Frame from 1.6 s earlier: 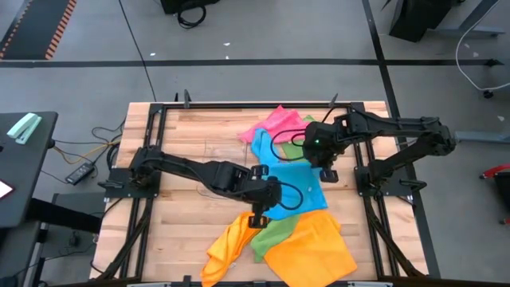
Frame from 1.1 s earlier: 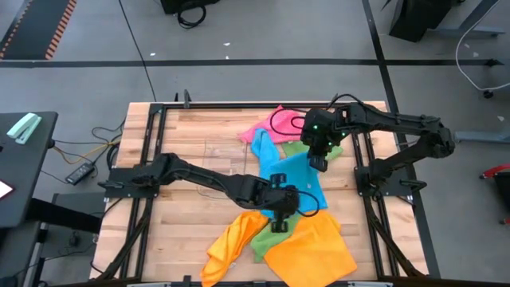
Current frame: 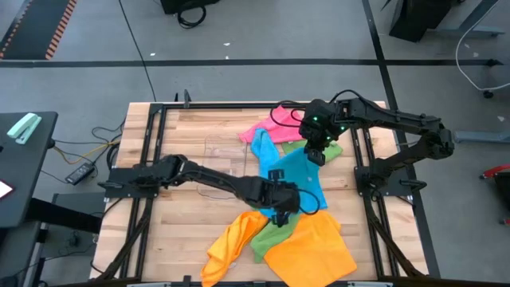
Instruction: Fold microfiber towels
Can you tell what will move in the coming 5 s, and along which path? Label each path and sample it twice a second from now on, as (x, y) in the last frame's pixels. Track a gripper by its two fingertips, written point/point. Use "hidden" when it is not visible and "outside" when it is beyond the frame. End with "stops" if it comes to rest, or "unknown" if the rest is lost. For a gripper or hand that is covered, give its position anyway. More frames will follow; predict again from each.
robot's left gripper: (289, 189)/(290, 198) (288, 182)/(291, 194) (288, 180)/(291, 189) (288, 184)/(290, 190) (289, 187)/(289, 188) (286, 191)/(286, 192) (268, 185)/(268, 185) (267, 175)/(267, 176) (264, 181)/(264, 182) (263, 193)/(263, 194) (264, 198)/(263, 199)
robot's right gripper: (303, 153)/(303, 152) (303, 153)/(303, 153) (303, 155)/(303, 154) (303, 155)/(303, 155) (303, 155)/(303, 155) (304, 161)/(304, 161) (306, 160)/(306, 160) (308, 163)/(308, 163) (308, 167)/(307, 166) (309, 187)/(309, 187) (312, 196)/(312, 195)

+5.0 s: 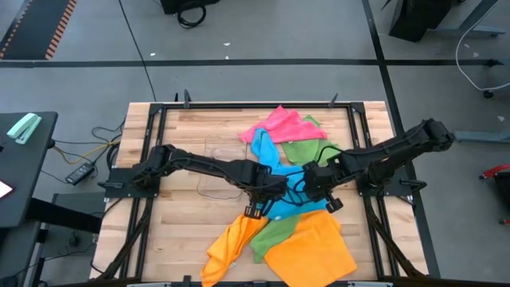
robot's left gripper: (264, 198)/(263, 199) (264, 203)/(264, 204) (265, 205)/(264, 205) (264, 202)/(263, 207) (262, 186)/(262, 194) (265, 178)/(267, 186) (261, 182)/(263, 190) (260, 182)/(261, 188) (260, 179)/(261, 185) (270, 171)/(272, 180) (289, 163)/(291, 173)
robot's right gripper: (312, 196)/(312, 195) (319, 197)/(319, 196) (323, 206)/(320, 202) (327, 205)/(322, 197) (320, 191)/(316, 183) (312, 176)/(309, 168) (313, 174)/(310, 166) (319, 179)/(316, 171) (315, 178)/(314, 174) (320, 167)/(320, 166) (326, 168)/(326, 167)

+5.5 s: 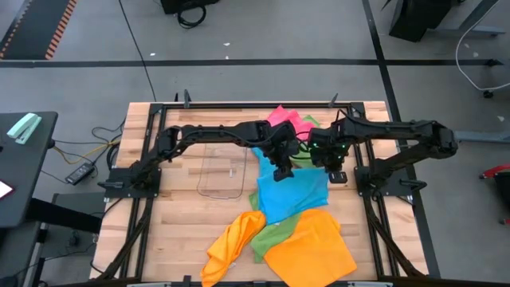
blue microfiber towel: (292, 193) (291, 194) (291, 194) (291, 193) (291, 192) (291, 182) (291, 171) (291, 167) stops
robot's left gripper: (292, 167)/(294, 176) (289, 174)/(289, 182) (273, 174)/(274, 181) (262, 181)/(262, 186) (261, 182)/(261, 183) (263, 169)/(263, 170) (259, 152)/(259, 153) (263, 144)/(263, 146) (259, 143)/(260, 151) (262, 174)/(261, 184) (259, 181)/(260, 190)
robot's right gripper: (327, 173)/(327, 173) (326, 173)/(326, 173) (325, 173)/(325, 173) (324, 173)/(324, 173) (324, 173)/(324, 173) (324, 165)/(323, 165) (324, 150)/(324, 150) (316, 144)/(316, 141) (321, 157)/(321, 149) (316, 156)/(316, 148) (314, 153)/(316, 145)

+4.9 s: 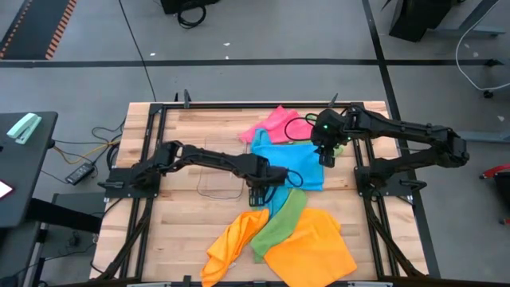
robot's left gripper: (258, 182)/(259, 191) (257, 178)/(258, 187) (260, 181)/(261, 190) (260, 181)/(261, 189) (259, 183)/(260, 187) (259, 185)/(259, 185) (263, 185)/(263, 186) (261, 189)/(261, 190) (259, 186)/(259, 187) (255, 189)/(256, 190) (258, 192)/(258, 193)

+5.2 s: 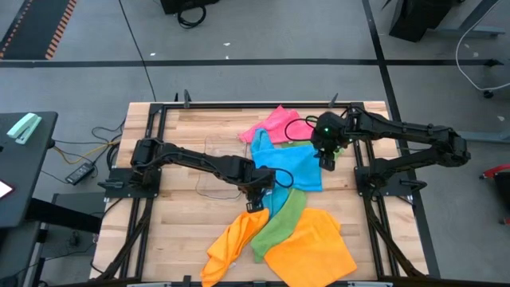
robot's left gripper: (258, 191)/(259, 193) (266, 186)/(267, 190) (265, 186)/(266, 188) (266, 186)/(266, 188) (266, 183)/(266, 185) stops
robot's right gripper: (314, 158)/(315, 151) (317, 180)/(318, 172) (319, 181)/(322, 175) (318, 168)/(323, 166) (317, 170)/(321, 168) (317, 172)/(321, 170) (315, 175)/(319, 173) (315, 178)/(319, 175) (314, 179)/(316, 178) stops

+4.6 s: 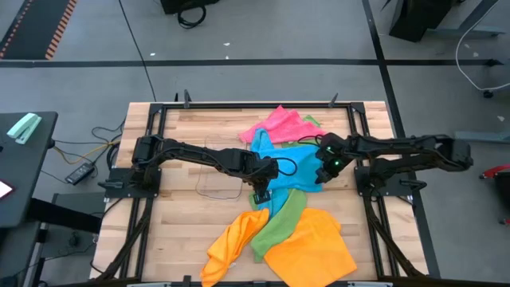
robot's left gripper: (266, 182)/(266, 183) (266, 182)/(266, 183) (266, 182)/(266, 183) (266, 182)/(266, 183) (266, 182)/(266, 183) (274, 180)/(275, 184) (272, 181)/(274, 188) (270, 182)/(271, 187) (261, 182)/(263, 187) (263, 181)/(265, 186) (263, 172)/(265, 176)
robot's right gripper: (315, 183)/(316, 183) (315, 182)/(316, 182) (324, 189)/(324, 189) (321, 188)/(322, 187) (317, 190)/(318, 185) (311, 176)/(311, 169) (310, 191)/(308, 179) (308, 191)/(307, 180) (305, 190)/(305, 178) (316, 191)/(316, 181) (314, 162)/(318, 155)

